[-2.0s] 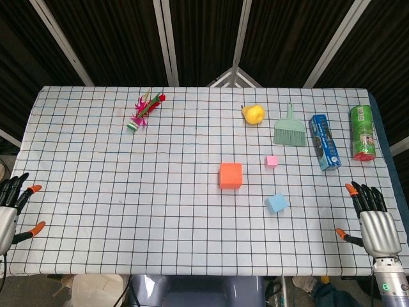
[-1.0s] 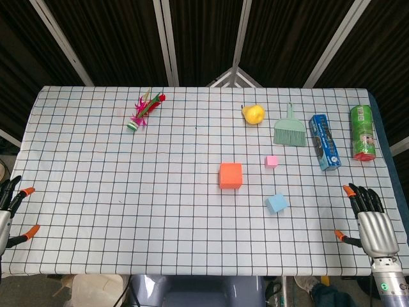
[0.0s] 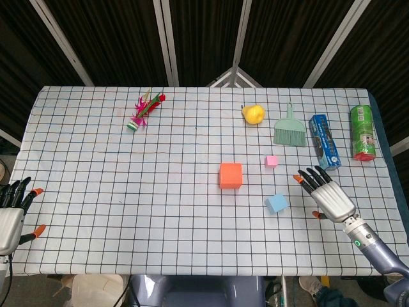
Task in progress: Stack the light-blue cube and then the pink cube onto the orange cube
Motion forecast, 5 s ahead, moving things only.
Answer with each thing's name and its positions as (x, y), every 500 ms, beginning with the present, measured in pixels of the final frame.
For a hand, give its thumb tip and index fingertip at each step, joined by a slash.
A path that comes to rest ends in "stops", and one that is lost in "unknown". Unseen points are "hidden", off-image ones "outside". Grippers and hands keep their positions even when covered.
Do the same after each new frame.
light-blue cube: (277, 203) (277, 203) (277, 203) (277, 203) (277, 203) (276, 204) (276, 205) (273, 200) (261, 186) (240, 180) (223, 168)
left robot hand: (45, 226)/(42, 190) (44, 225)/(41, 190) (41, 225)/(38, 189) (41, 225)/(38, 189) (41, 225)/(37, 189) (41, 224)/(38, 189) (41, 224)/(37, 189) (40, 224)/(36, 189) (37, 224)/(32, 188) (35, 222)/(31, 186) (31, 220)/(24, 185)
right robot hand: (313, 212)/(294, 176) (299, 218)/(280, 184) (289, 217)/(274, 189) (287, 214)/(275, 190) (283, 214)/(271, 193) (281, 212)/(271, 193) (280, 213)/(271, 194) (277, 208)/(267, 190) (263, 195)/(255, 175) (244, 187)/(237, 167) (226, 176)/(220, 156)

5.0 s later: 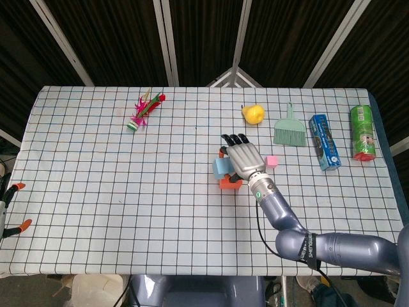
light-blue cube: (223, 168) (229, 169) (230, 171) stops
left robot hand: (31, 220)/(24, 185) (29, 219)/(22, 184) (27, 219)/(20, 184) (27, 219)/(19, 184) (27, 219)/(19, 184) (26, 219)/(19, 184) stops
right robot hand: (226, 176)/(220, 156) (232, 177)/(228, 157) (232, 180)/(228, 160) (233, 178)/(229, 158) (234, 177)/(230, 158) (235, 177)/(232, 158) (235, 178)/(232, 158) (235, 177)/(232, 158) (236, 180)/(231, 158) (237, 182)/(230, 155) (251, 182)/(245, 153)

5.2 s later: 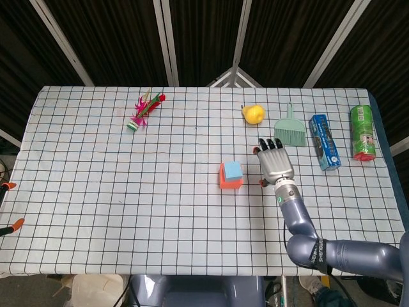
right robot hand: (260, 182)/(254, 152) (274, 177)/(267, 150) (274, 172)/(269, 150) (272, 168)/(268, 151) (271, 166)/(268, 152) (272, 166)/(269, 153) (271, 166)/(269, 154) (270, 166)/(269, 154) (270, 165)/(269, 152) (270, 162)/(268, 149) (269, 163)/(266, 149)

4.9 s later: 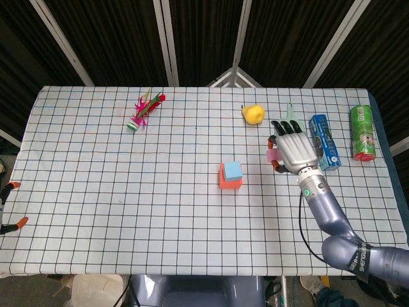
pink cube: (273, 156) (253, 162) (235, 169) (230, 168) (232, 166) stops
right robot hand: (273, 162)/(270, 147) (252, 169)/(249, 154) (234, 176)/(230, 161) (229, 175)/(226, 161) (231, 172)/(228, 159) stops

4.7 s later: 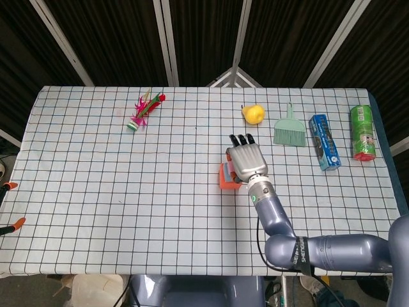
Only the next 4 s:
right robot hand: (232, 173)/(229, 160) (233, 174)/(229, 161) (232, 175)/(229, 161) (232, 176)/(228, 161) (235, 178)/(229, 160) (236, 181)/(229, 153) (262, 181)/(257, 140) (328, 214)/(333, 174) (339, 219)/(346, 178)

